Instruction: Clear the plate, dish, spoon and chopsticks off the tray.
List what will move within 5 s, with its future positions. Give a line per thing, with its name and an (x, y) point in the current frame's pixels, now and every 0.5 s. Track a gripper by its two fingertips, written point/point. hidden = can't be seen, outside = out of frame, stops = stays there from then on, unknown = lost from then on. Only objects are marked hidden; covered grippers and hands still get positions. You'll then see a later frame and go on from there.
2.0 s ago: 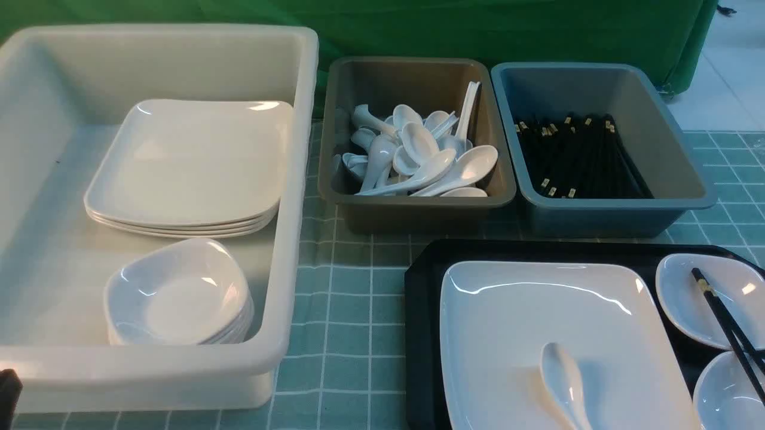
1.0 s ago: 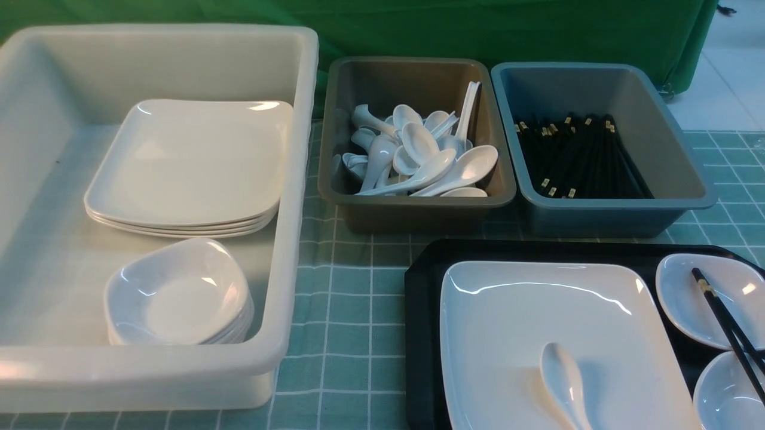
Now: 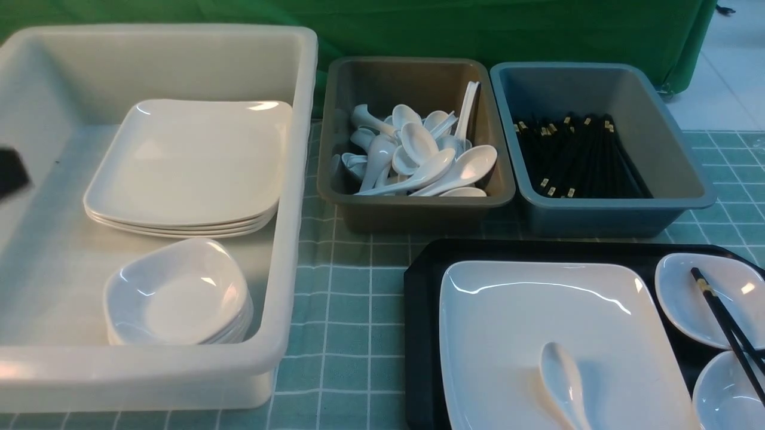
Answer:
white soup spoon: (565, 385) (565, 385) (566, 381) (547, 342) (445, 206) (372, 118) (355, 107) stops
pair of black chopsticks: (733, 330) (733, 330) (733, 330) (733, 330) (733, 330) (733, 330) (733, 330) (735, 330) (743, 332) (711, 199) (641, 128)
robot's left gripper: (20, 179)/(23, 179) (199, 348)/(199, 348) (195, 361)/(195, 361) (198, 351)/(198, 351) (199, 373)/(199, 373) (187, 388)/(188, 388) (197, 366)/(198, 366) (200, 360)/(201, 360) (199, 362)/(200, 363) (205, 348)/(206, 348) (205, 352)/(206, 352)
robot's right gripper: outside (607, 392)/(649, 369) outside/(612, 409) (561, 377)/(577, 370) (421, 64)/(438, 61) (417, 108)/(452, 100) outside (713, 296)/outside (716, 316)/(723, 316) (701, 117)/(707, 118) (627, 56)/(632, 59)

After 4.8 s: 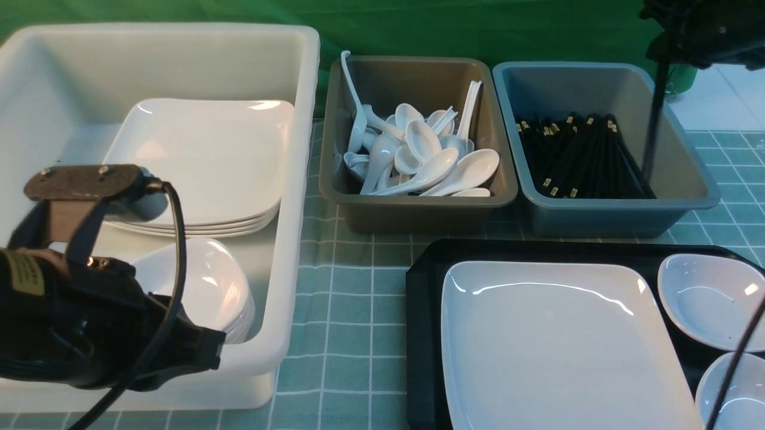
pair of black chopsticks: (655, 117) (621, 145) (607, 156) stops
small white dish: (734, 395) (734, 395) (734, 395) (734, 395) (738, 396) (750, 361) (608, 207) (351, 173) (162, 270) (169, 292) (172, 291)
robot's left gripper: (205, 351)/(206, 351) (221, 369)/(222, 369) (358, 372)/(359, 373) (324, 390)/(325, 390) (291, 365)/(292, 366) (192, 317)/(193, 317) (39, 288)/(40, 288) outside outside outside (116, 307)/(117, 308)
robot's right gripper: (651, 51)/(656, 53) (594, 82)/(624, 96) outside outside outside (760, 421)/outside (654, 214)/(659, 212) (217, 156)/(222, 152) (143, 292)/(151, 281) (134, 301)/(176, 247) (608, 92)/(612, 89)

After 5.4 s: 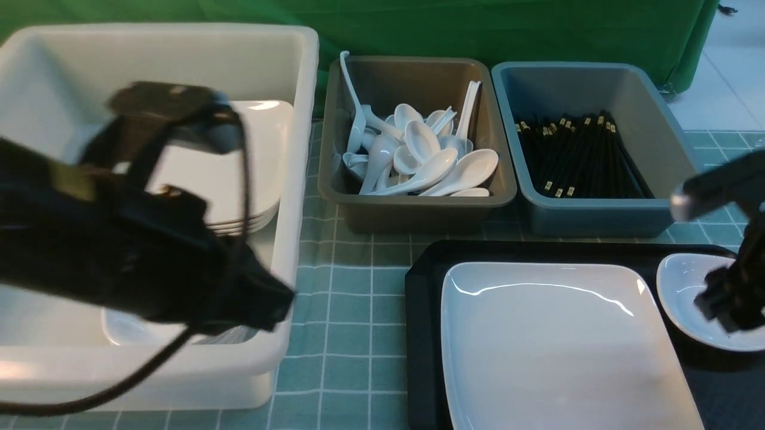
small white dish: (715, 301) (721, 302) (730, 303) (574, 169) (220, 163) (159, 257) (168, 289) stops
white square plate: (562, 351) (564, 350) (568, 349) (568, 349) (568, 349) (568, 349) (568, 349) (568, 349) (588, 346) (638, 339) (646, 338)
robot's left gripper: (282, 299)/(283, 300) (333, 289)/(334, 290) (325, 297)/(326, 298) (125, 246)/(126, 246) outside outside (52, 205)/(53, 205) (285, 290)/(286, 290) (367, 368)/(368, 369) (406, 381)/(407, 381) (484, 350)/(508, 359)
robot's right gripper: (723, 317)/outside (692, 350)/(725, 328) (694, 331)/(705, 323) (576, 143)/(583, 139) (163, 199)/(169, 192) (137, 300)/(168, 257) (431, 125)/(436, 120) (733, 327)/(760, 328) (657, 372)/(689, 375) (740, 367)/(756, 372) (734, 343)/outside

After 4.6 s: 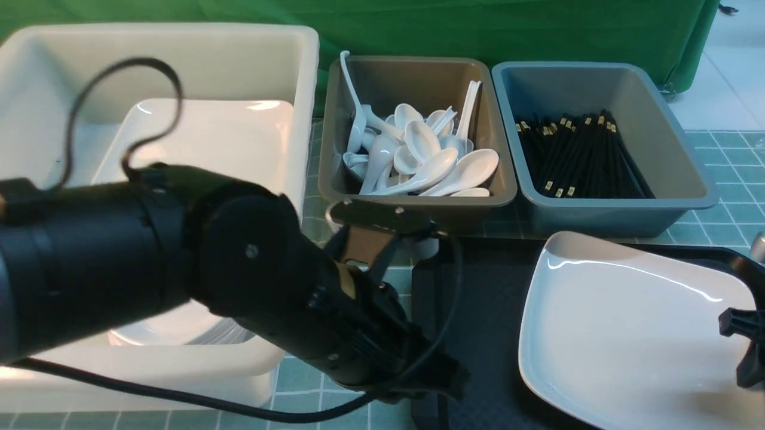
white square plate: (644, 338) (647, 338) (650, 338) (653, 338) (655, 336) (643, 324) (607, 324) (557, 258) (505, 188) (441, 126) (298, 109)
robot's left gripper: (420, 383)/(421, 384) (492, 351)/(524, 363) (513, 365)/(566, 379) (546, 370)/(556, 371) (545, 335)/(550, 336) (545, 301)/(548, 301) (523, 263)/(525, 263) (509, 235)/(511, 236) (506, 172)/(509, 173) (329, 10)/(332, 10) outside
robot's right gripper: (743, 374)/outside (738, 331)/outside (762, 301)/outside (762, 293)/outside (762, 289)/outside (762, 287)/outside outside stops

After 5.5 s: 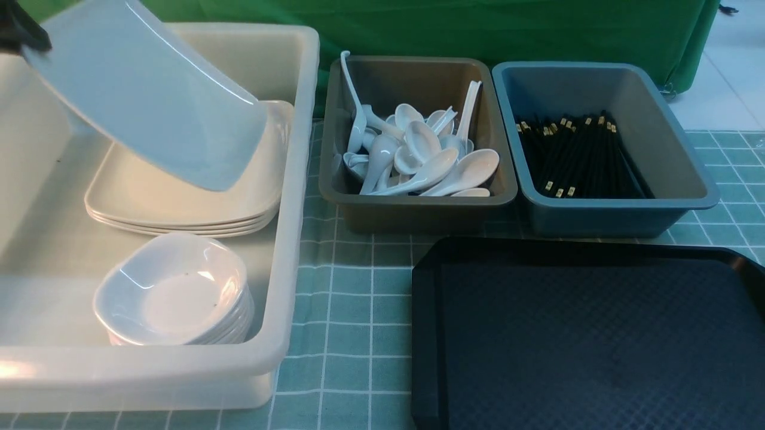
white square plate: (146, 91) (182, 110) (191, 140) (191, 156) stops
robot's left gripper: (42, 42)/(45, 40) (80, 88)/(81, 87) (80, 151)/(98, 143) (66, 150)/(76, 147) outside (100, 263)/(100, 263) (54, 336)/(56, 337) (41, 320)/(42, 321) (11, 373)/(12, 373) (23, 392)/(25, 392) (23, 392)/(25, 392)
robot's right gripper: outside outside (703, 143)/(729, 135) (553, 60)/(555, 59) outside outside outside outside outside outside outside

